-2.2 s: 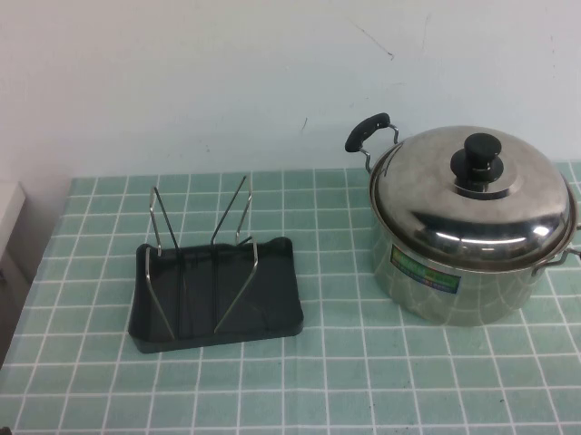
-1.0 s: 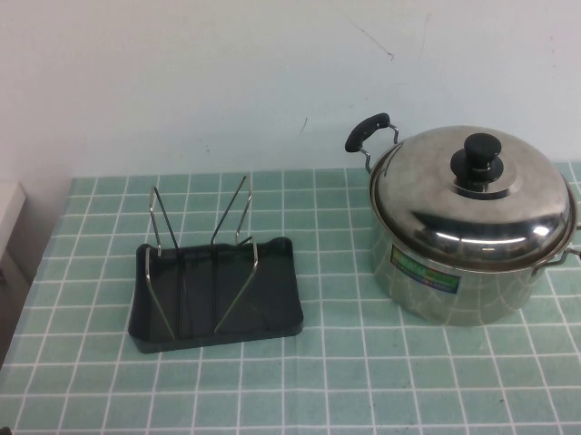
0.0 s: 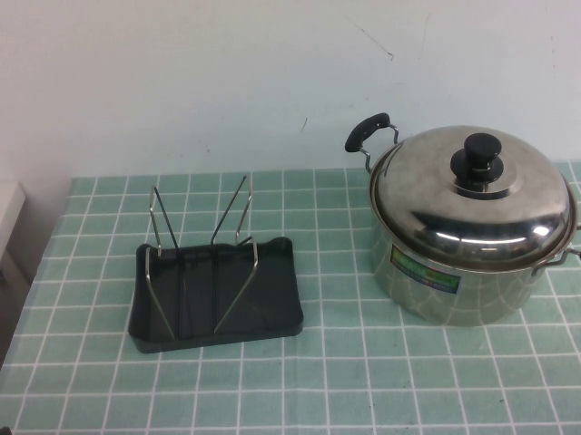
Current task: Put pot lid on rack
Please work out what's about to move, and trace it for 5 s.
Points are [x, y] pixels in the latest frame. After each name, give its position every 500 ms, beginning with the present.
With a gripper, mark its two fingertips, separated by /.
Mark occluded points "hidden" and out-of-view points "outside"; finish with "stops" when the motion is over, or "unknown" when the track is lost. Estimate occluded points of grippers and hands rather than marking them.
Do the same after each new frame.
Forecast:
robot's left gripper: outside outside outside outside outside outside outside outside outside outside [14, 173]/[15, 173]

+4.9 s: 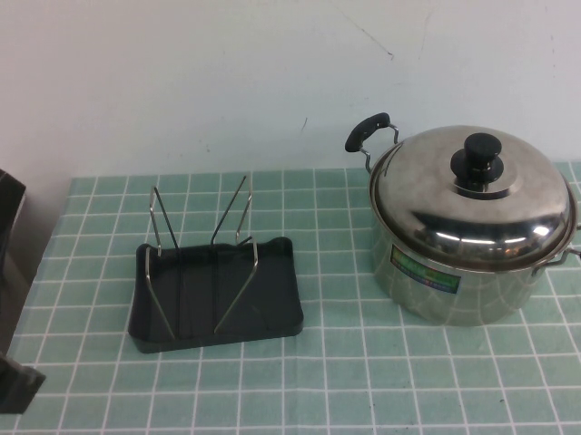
steel pot lid with black knob: [473, 194] [473, 194] [468, 181] [462, 169] [309, 217] [203, 255] [166, 277] [163, 212] [176, 175] [199, 208] [209, 227]
robot's left gripper: [3, 173]/[3, 174] [45, 192]/[45, 192] [63, 205]/[63, 205] [63, 205]/[63, 205] [128, 268]/[88, 218] [141, 286]/[117, 244] [133, 265]/[123, 255] [124, 183]/[125, 171] [161, 139]/[171, 130] [226, 188]/[240, 185] [233, 207]/[259, 204]
robot's right gripper: outside [480, 129]/[528, 102] [453, 160]/[492, 139] [456, 127]/[479, 110] [376, 74]/[396, 38] [168, 228]/[185, 169] [166, 220]/[184, 162] [205, 131]/[252, 7] outside outside outside

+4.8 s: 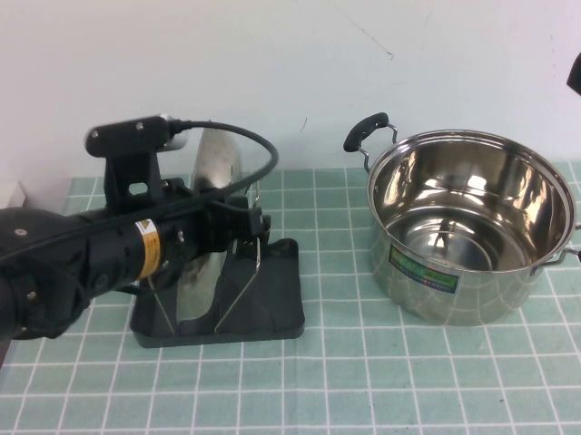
steel pot lid with black knob: [211, 224] [205, 233] stops
robot's left gripper: [238, 207]/[252, 205] [205, 191]/[250, 188] [99, 55]/[109, 58] [22, 237]/[22, 237] [106, 372]/[106, 373] [97, 423]/[97, 424] [98, 425]/[98, 425] outside outside stops

